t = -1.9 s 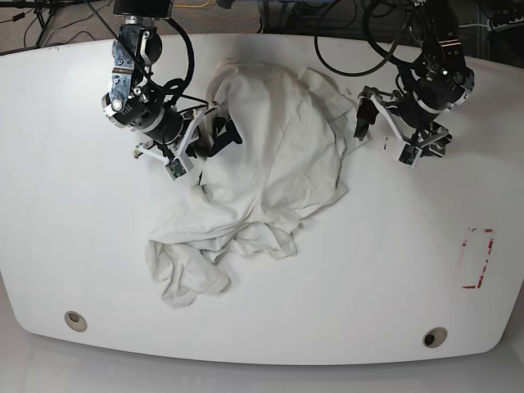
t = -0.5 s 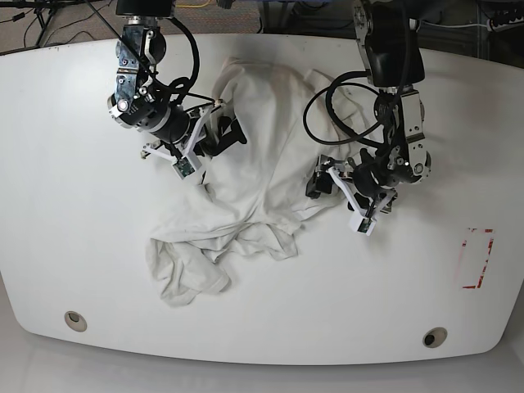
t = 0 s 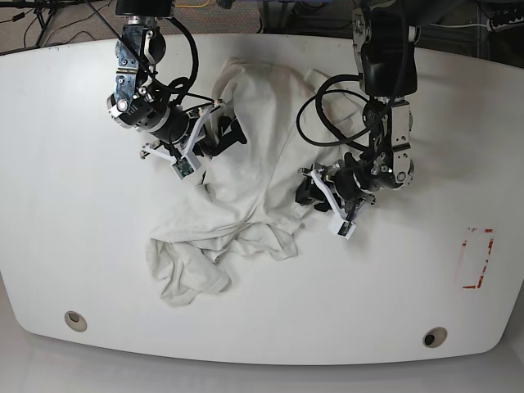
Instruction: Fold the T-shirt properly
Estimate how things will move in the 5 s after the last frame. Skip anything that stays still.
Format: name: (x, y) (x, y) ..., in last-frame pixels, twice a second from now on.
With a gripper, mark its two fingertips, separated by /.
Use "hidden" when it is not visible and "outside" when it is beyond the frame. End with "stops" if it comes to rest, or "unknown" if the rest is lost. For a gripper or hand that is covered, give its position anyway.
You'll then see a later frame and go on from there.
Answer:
white printed T-shirt: (259, 176) (257, 174) (260, 170) (281, 206) (284, 242) (285, 289) (306, 325) (334, 324) (314, 310) (270, 261) (256, 222)
robot's left gripper: (317, 207)/(300, 201) (314, 196)/(313, 195) (342, 193)/(340, 192) (399, 218)/(397, 217) (451, 272)/(449, 272) (489, 355)/(487, 354) outside outside outside (419, 289)/(417, 288) (365, 193)/(363, 191)
robot's right gripper: (212, 152)/(210, 153) (211, 155)/(209, 156) (203, 175)/(201, 176) (169, 215)/(167, 216) (143, 274)/(141, 275) (114, 365)/(112, 365) outside outside outside (91, 310)/(89, 311) (88, 242)/(86, 243)

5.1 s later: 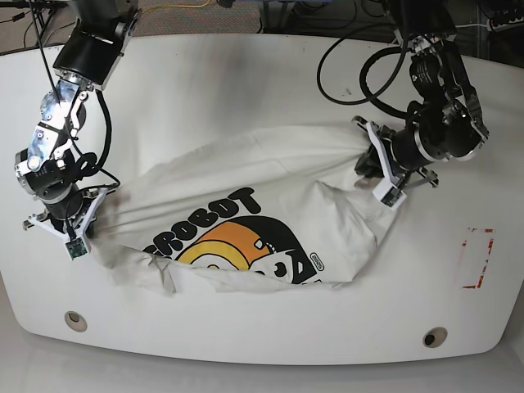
white printed T-shirt: (255, 214) (258, 200) (258, 190) (255, 187) (250, 187) stops
robot's left gripper: (358, 175)/(357, 174) (325, 130)/(324, 129) (338, 140)/(314, 113) (349, 141)/(327, 113) (396, 179)/(369, 153) (446, 203)/(415, 185) (459, 220)/(427, 206) (436, 211)/(408, 205) (406, 201)/(379, 192) (382, 194)/(364, 187) (386, 190)/(384, 190)
robot's right gripper: (88, 236)/(86, 237) (98, 229)/(96, 229) (105, 224)/(103, 225) (119, 203)/(90, 211) (107, 199)/(72, 204) (106, 198)/(76, 192) (122, 189)/(95, 182) (118, 186)/(116, 186) (124, 188)/(122, 188) (124, 189)/(122, 188) (115, 188)/(113, 188)

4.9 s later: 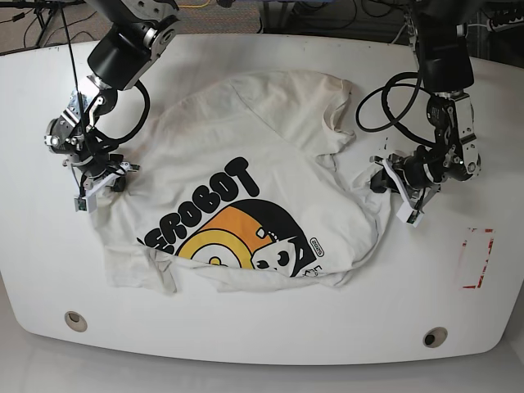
white printed T-shirt: (246, 187) (259, 193) (272, 199) (294, 246) (299, 330) (293, 348) (292, 286) (293, 200) (294, 174) (295, 167) (292, 166)
robot's left gripper: (379, 190)/(377, 189) (430, 207)/(429, 206) (493, 241)/(491, 240) outside outside outside outside (517, 182)/(515, 182) (514, 134)/(512, 133) (519, 123)/(508, 118) outside/(502, 130)
robot's right gripper: (119, 190)/(117, 189) (101, 195)/(99, 195) (83, 234)/(81, 234) (77, 295)/(74, 295) (54, 389)/(51, 389) outside (60, 289)/(57, 290) (92, 184)/(90, 185) (112, 133)/(109, 133) (113, 129)/(111, 129) (112, 128)/(110, 129)

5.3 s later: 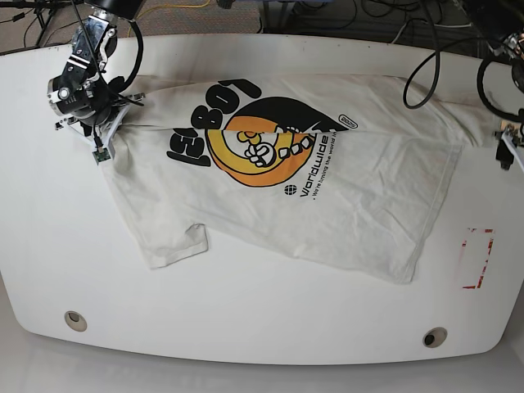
white printed T-shirt: (290, 165) (290, 165) (290, 165) (290, 165) (290, 165) (290, 166) (290, 166) (302, 160) (322, 160) (342, 202) (326, 297)
robot's left gripper: outside/(506, 167) (502, 229)/(470, 217) (460, 240)/(431, 231) (441, 235)/(415, 231) (422, 240)/(397, 239) (394, 242)/(379, 241) (395, 241)/(394, 241) (428, 220)/(427, 219) (461, 228)/(460, 227) (490, 289)/(489, 289) outside
robot's right gripper: (114, 128)/(112, 129) (117, 129)/(115, 130) (118, 135)/(116, 135) (117, 139)/(115, 140) (117, 140)/(115, 140) (116, 144)/(114, 145) (116, 150)/(114, 151) (110, 160)/(108, 161) (122, 168)/(120, 169) (118, 223)/(116, 224) (75, 359)/(73, 360)

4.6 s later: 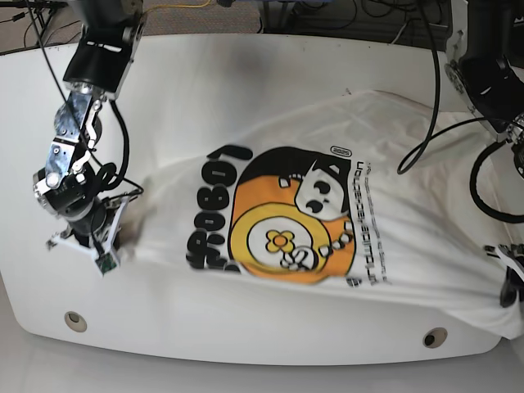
white printed T-shirt: (346, 213) (321, 318) (311, 360) (306, 319) (297, 227) (296, 186) (297, 174) (297, 167) (299, 162) stops
robot's left gripper: (506, 306)/(504, 306) outside outside outside (499, 207)/(498, 206) (480, 133)/(479, 132) (482, 115)/(481, 115) (492, 104)/(480, 99) (507, 105)/(475, 92) outside/(503, 98) outside/(511, 111)
robot's right gripper: (111, 247)/(109, 248) (69, 390)/(66, 391) outside (61, 321)/(59, 322) (114, 176)/(112, 177) (130, 118)/(128, 118) (132, 103)/(130, 104) (134, 93)/(131, 95) (144, 84)/(117, 96) (144, 77)/(117, 90) (161, 83)/(134, 95)

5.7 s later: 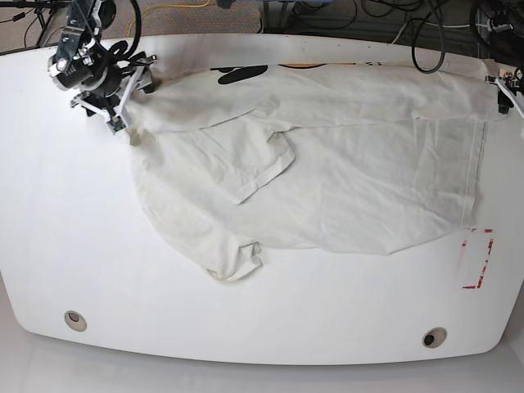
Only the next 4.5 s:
white printed T-shirt: (300, 160) (299, 160) (299, 160) (299, 160) (299, 160) (299, 160) (293, 159) (285, 159) (282, 157) (280, 153)
robot's left gripper: outside/(503, 116) (522, 125)/(502, 119) outside/(505, 138) (521, 162)/(500, 158) (498, 129)/(490, 127) (494, 108)/(487, 106) (479, 106)/(472, 103) (468, 112)/(456, 107) (475, 119)/(454, 109) (498, 149)/(470, 139)
robot's right gripper: (152, 91)/(125, 103) (137, 84)/(110, 99) (130, 108)/(102, 121) (144, 138)/(115, 146) (166, 114)/(155, 118) (163, 107)/(158, 109) (149, 104)/(143, 105) (135, 100)/(130, 102) (132, 94)/(127, 96) (133, 113)/(127, 115)

